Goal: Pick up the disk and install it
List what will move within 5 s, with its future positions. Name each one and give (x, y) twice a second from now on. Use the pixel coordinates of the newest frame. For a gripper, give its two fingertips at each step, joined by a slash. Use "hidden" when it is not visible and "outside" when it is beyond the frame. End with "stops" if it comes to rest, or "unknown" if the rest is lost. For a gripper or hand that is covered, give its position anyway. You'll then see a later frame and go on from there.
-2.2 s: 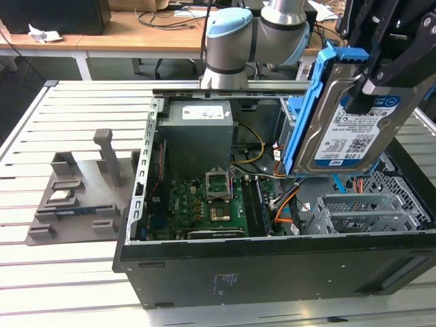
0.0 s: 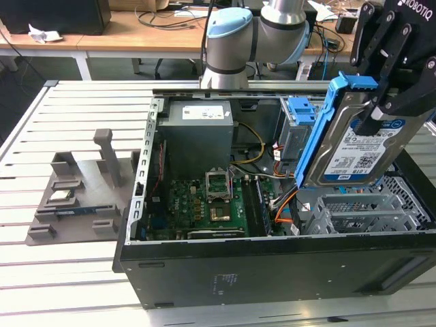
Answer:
hard disk in blue caddy: (363, 133) (370, 135) (377, 139) (381, 143) (385, 146) (388, 148) (391, 151) (393, 153) (392, 155) (390, 159) (387, 164)
gripper: (353, 114)/(363, 130) (361, 115)/(371, 131) (367, 119)/(378, 135) (371, 123)/(381, 139) (378, 127)/(388, 143) (383, 132)/(394, 148) (385, 133)/(396, 149) (385, 133)/(396, 149) (385, 135)/(396, 151) (384, 137)/(395, 154) (384, 140)/(395, 157)

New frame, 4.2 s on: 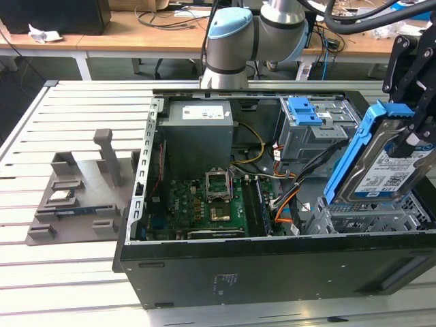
hard disk in blue caddy: (392, 156) (389, 161) (386, 166) (384, 171) (380, 176) (376, 182) (372, 187) (367, 194) (362, 201) (358, 208) (353, 216)
gripper: (384, 136)/(395, 153) (383, 139)/(394, 155) (383, 142)/(394, 158) (377, 151)/(387, 167) (370, 161)/(379, 177) (365, 168)/(374, 184) (362, 172)/(371, 188) (362, 173)/(370, 189) (361, 171)/(372, 191) (361, 171)/(371, 190) (365, 180)/(366, 181)

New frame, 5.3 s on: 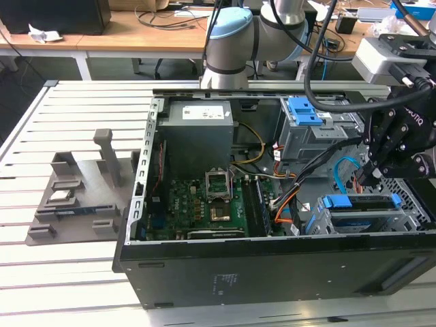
gripper: (366, 181)/(366, 181) (365, 181)/(366, 181) (373, 174)/(373, 174) (377, 166)/(377, 166) (378, 157)/(378, 157) (379, 158)/(379, 158) (378, 157)/(380, 160) (375, 153)/(382, 163) (372, 156)/(378, 165) (372, 159)/(379, 168) (374, 161)/(377, 166)

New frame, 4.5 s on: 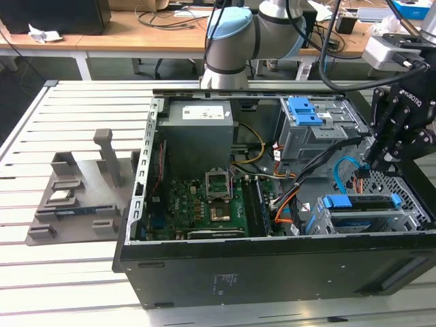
power cable with black connector: (360, 181) (359, 180) (359, 180) (360, 181) (364, 184) (365, 186) stops
gripper: (372, 159)/(379, 168) (374, 161)/(377, 166) (374, 162)/(376, 165) (376, 170)/(378, 173) (381, 182)/(383, 186) (378, 187)/(381, 190) (378, 188)/(380, 192) (377, 189)/(379, 193) (375, 190)/(377, 194) stops

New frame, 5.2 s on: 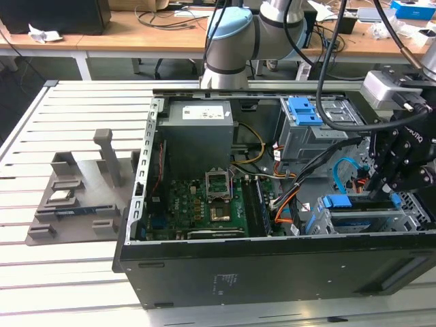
gripper: (372, 189)/(377, 197) (383, 178)/(386, 181) (392, 168)/(393, 168) (393, 168)/(393, 168) (391, 166)/(394, 170) (385, 161)/(395, 175) (371, 162)/(381, 175) (363, 162)/(373, 175) (357, 166)/(367, 179) (357, 166)/(366, 179) (360, 171)/(363, 174)

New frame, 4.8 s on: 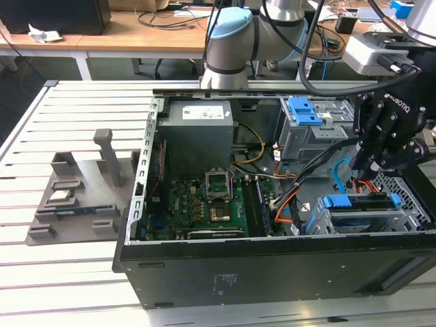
blue SATA data cable: (347, 174) (349, 176) (350, 178) (351, 179) stops
gripper: (358, 168)/(365, 178) (360, 171)/(362, 174) (364, 184)/(366, 187) (362, 188)/(364, 191) (365, 192)/(367, 195) (368, 193)/(370, 196) (366, 194)/(368, 197) (364, 192)/(366, 195) (363, 191)/(365, 194) (362, 189)/(367, 195) (372, 179)/(372, 180)

